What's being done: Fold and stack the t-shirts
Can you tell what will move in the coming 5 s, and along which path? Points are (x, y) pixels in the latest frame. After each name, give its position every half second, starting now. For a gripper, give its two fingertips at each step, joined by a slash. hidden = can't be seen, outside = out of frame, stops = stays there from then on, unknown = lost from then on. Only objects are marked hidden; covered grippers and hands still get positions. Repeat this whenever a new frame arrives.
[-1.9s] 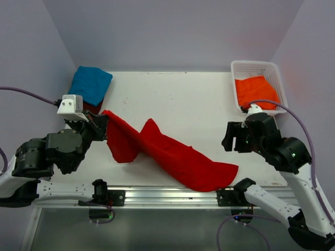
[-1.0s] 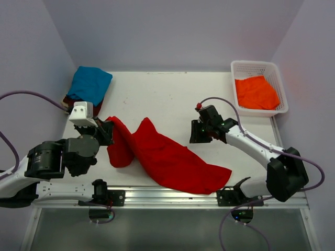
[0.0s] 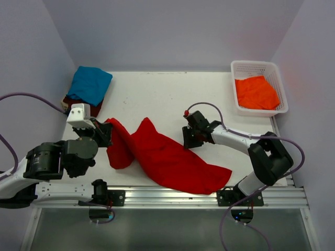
red t-shirt: (165, 157) (166, 157) (166, 156) (169, 153) (171, 150) (171, 150) (171, 150) (171, 150) (172, 149) (174, 145) (174, 145)
robot's right gripper: (184, 148)/(189, 147) (185, 147)/(189, 147) (187, 148)/(187, 148) (196, 136)/(196, 136) (195, 140)/(197, 140) (193, 143)/(197, 142) (193, 140)/(197, 139) (194, 142)/(194, 142) (196, 136)/(196, 136) (196, 128)/(201, 127) (195, 136)/(199, 135)

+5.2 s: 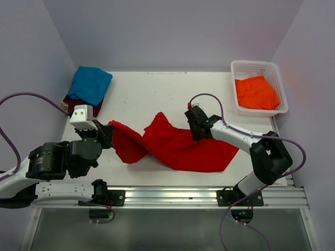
red t-shirt: (174, 145) (174, 145) (174, 145) (174, 145) (175, 142) (178, 133) (199, 131) (190, 121) (162, 104) (162, 103) (167, 102)
robot's left gripper: (113, 124)/(113, 124) (113, 125)/(113, 125) (112, 125)/(112, 125) (112, 125)/(112, 125) (112, 125)/(112, 125) (110, 116)/(110, 116) (160, 106)/(160, 106) (137, 69)/(137, 69) (82, 71)/(82, 71) (73, 72)/(73, 72) (84, 51)/(84, 51)
robot's right gripper: (196, 136)/(200, 135) (198, 133)/(203, 132) (197, 136)/(198, 136) (197, 136)/(197, 136) (201, 126)/(201, 126) (220, 112)/(220, 112) (276, 112)/(276, 112) (263, 104)/(263, 104) (245, 83)/(245, 83) (258, 79)/(258, 79) (261, 60)/(261, 60)

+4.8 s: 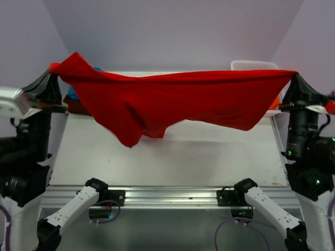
red t-shirt: (166, 98) (167, 110) (157, 127) (170, 142) (168, 141) (167, 128) (167, 127) (167, 127) (167, 127) (167, 124) (168, 120)
robot's left gripper: (54, 65)/(54, 65) (98, 58)/(98, 58) (18, 103)/(18, 103) (72, 66)/(72, 66) (106, 91)/(106, 91) (117, 76)/(117, 76) (110, 72)/(127, 72) (123, 98)/(123, 98) (127, 111)/(127, 111) (129, 101)/(129, 101) (128, 95)/(128, 95)
robot's right gripper: (295, 71)/(295, 71) (235, 72)/(235, 72) (299, 92)/(299, 92) (263, 72)/(263, 72) (225, 105)/(225, 105) (225, 85)/(225, 85) (215, 86)/(231, 89) (216, 92)/(216, 92) (208, 110)/(208, 110) (210, 110)/(210, 110) (212, 106)/(212, 106)

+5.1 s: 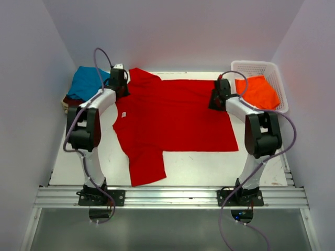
robot's left gripper: (123, 93)/(125, 93) (130, 133)/(140, 133) (132, 168)/(141, 167) (134, 182)/(143, 183) (133, 181)/(142, 181) (137, 182)/(138, 182) (141, 168)/(141, 168) (127, 160)/(127, 160) stops
robot's right gripper: (211, 107)/(214, 107) (203, 108)/(216, 108) (207, 117)/(220, 118) (207, 119)/(220, 120) (207, 120)/(220, 121) (211, 121)/(219, 122) (225, 138)/(238, 145) (233, 140)/(242, 148) (230, 145)/(236, 151) (225, 150)/(233, 157) (228, 151)/(236, 158)

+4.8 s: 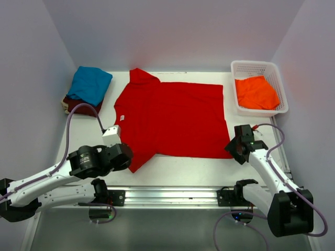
red t-shirt: (169, 120) (169, 120) (169, 120) (169, 117) (168, 113) (168, 110) stops
robot's left gripper: (126, 160)/(126, 160) (126, 160)/(126, 160) (126, 160)/(126, 160) (126, 152)/(126, 152) (122, 131)/(122, 131) (127, 116)/(127, 116) (125, 106)/(125, 106) (124, 103)/(127, 103) (118, 112)/(136, 109) (132, 130)/(135, 130) (133, 135)/(135, 134)
robot's right gripper: (227, 151)/(236, 158) (230, 153)/(233, 155) (230, 154)/(230, 154) (230, 139)/(230, 139) (228, 126)/(228, 126) (228, 119)/(228, 119) (230, 110)/(230, 110) (229, 111)/(229, 111) (225, 110)/(228, 111) (218, 121)/(218, 121) (217, 127)/(217, 127)

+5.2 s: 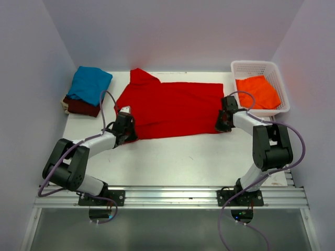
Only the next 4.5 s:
red t-shirt: (167, 109) (167, 118) (169, 123) (170, 124) (171, 125) (173, 129) (170, 134) (169, 137) stops
robot's left gripper: (134, 136)/(136, 136) (132, 152)/(136, 151) (129, 169)/(133, 167) (135, 146)/(135, 146) (134, 149)/(134, 149) (141, 154)/(141, 154) (135, 165)/(135, 165) (129, 152)/(131, 152) (132, 110)/(142, 107) (136, 100)/(141, 98)
robot's right gripper: (217, 130)/(217, 130) (219, 140)/(219, 140) (220, 147)/(220, 147) (217, 139)/(217, 139) (217, 139)/(217, 139) (218, 143)/(218, 143) (220, 145)/(220, 145) (221, 146)/(221, 146) (213, 119)/(217, 119) (210, 118)/(211, 119)

